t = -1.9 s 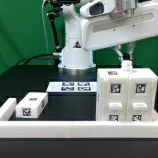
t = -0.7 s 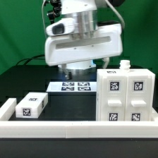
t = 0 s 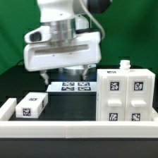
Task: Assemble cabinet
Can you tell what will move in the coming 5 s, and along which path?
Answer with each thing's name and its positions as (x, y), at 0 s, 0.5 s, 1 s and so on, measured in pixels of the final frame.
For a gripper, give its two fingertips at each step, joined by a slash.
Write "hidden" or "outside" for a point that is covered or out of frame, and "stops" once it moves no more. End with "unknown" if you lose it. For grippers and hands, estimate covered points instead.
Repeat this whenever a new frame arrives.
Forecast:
white rectangular cabinet top: (32, 105) (32, 105) (32, 105) (32, 105) (32, 105) (33, 105) (42, 97) (66, 75) (90, 62) (102, 55) (113, 53)
gripper: (52, 84)/(80, 81) (30, 90)/(58, 87) (27, 91)/(55, 89) (20, 95)/(48, 94) (20, 102)/(47, 102) (25, 104)/(44, 104) (29, 100)/(48, 100) (57, 74)/(78, 73) (89, 58)/(112, 56) (89, 57)/(112, 55) (100, 51)/(125, 50)

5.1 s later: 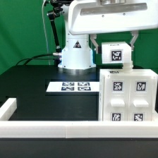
white rectangular cabinet top: (116, 53) (122, 54) (128, 55) (128, 59) (128, 59) (128, 59) (126, 59) (125, 59) (123, 59) (126, 59) (127, 60)
white cabinet body with doors: (128, 97) (128, 97) (128, 97) (127, 98) (126, 98) (126, 98) (125, 98) (124, 98) stops
gripper: (102, 53)/(126, 51) (108, 55)/(133, 53) (113, 57)/(138, 56) (112, 62)/(137, 60) (111, 65)/(136, 62) (111, 65)/(136, 62) (113, 64)/(138, 63) (116, 64)/(140, 63) (119, 63)/(139, 63) (126, 62)/(139, 64) (131, 61)/(138, 64)

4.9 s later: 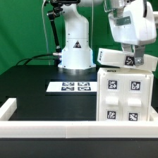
white rectangular cabinet top: (127, 60) (127, 60) (127, 60) (127, 60) (127, 60) (127, 60) (127, 60) (127, 60) (127, 60) (124, 60) (123, 61)
white cabinet body with doors: (124, 97) (124, 97) (124, 97) (124, 97) (124, 97) (124, 97) (124, 97) (124, 97) (124, 96) (123, 96) (120, 96)
gripper: (131, 61)/(138, 64) (129, 53)/(139, 56) (126, 50)/(140, 52) (120, 48)/(150, 46) (116, 50)/(152, 44) (113, 51)/(145, 45) (116, 51)/(134, 47) (125, 55)/(127, 52) (127, 63)/(125, 60) (122, 63)/(125, 60) (113, 64)/(128, 61)

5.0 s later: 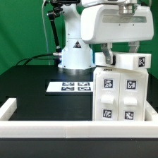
white rectangular cabinet top: (123, 61) (124, 61) (124, 60) (126, 59) (127, 59) (127, 60) (126, 61) (127, 61) (128, 62) stops
white cabinet body with doors: (120, 96) (121, 96) (124, 95) (128, 94) (126, 95) (124, 95) (127, 95) stops
gripper: (113, 64)/(128, 61) (111, 64)/(133, 62) (113, 63)/(137, 62) (118, 63)/(138, 61) (122, 62)/(138, 61) (124, 63)/(129, 63) (128, 62)/(125, 64) (131, 62)/(123, 64) (138, 50)/(126, 51) (134, 50)/(135, 49) (128, 50)/(147, 45)

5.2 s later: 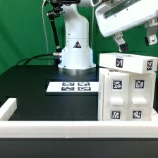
white rectangular cabinet top: (128, 63) (128, 63) (128, 63) (128, 63) (128, 63) (128, 63) (128, 63) (126, 63) (126, 63) stops
gripper: (125, 51)/(150, 45) (118, 51)/(154, 44) (117, 53)/(152, 45) (116, 54)/(144, 48) (113, 62)/(139, 55) (116, 62)/(134, 58) (114, 62)/(138, 58) (114, 62)/(139, 59) (117, 62)/(139, 59) (122, 61)/(134, 60) (125, 61)/(129, 61)

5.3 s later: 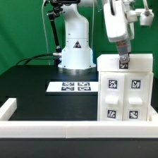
gripper: (128, 60)/(125, 62) (130, 59)/(124, 61) (134, 51)/(130, 51) (126, 51)/(147, 49) (123, 51)/(154, 46) (115, 52)/(151, 47) (115, 52)/(147, 47) (120, 56)/(136, 52) (120, 66)/(129, 60) (119, 65)/(127, 62) (114, 65)/(132, 63)

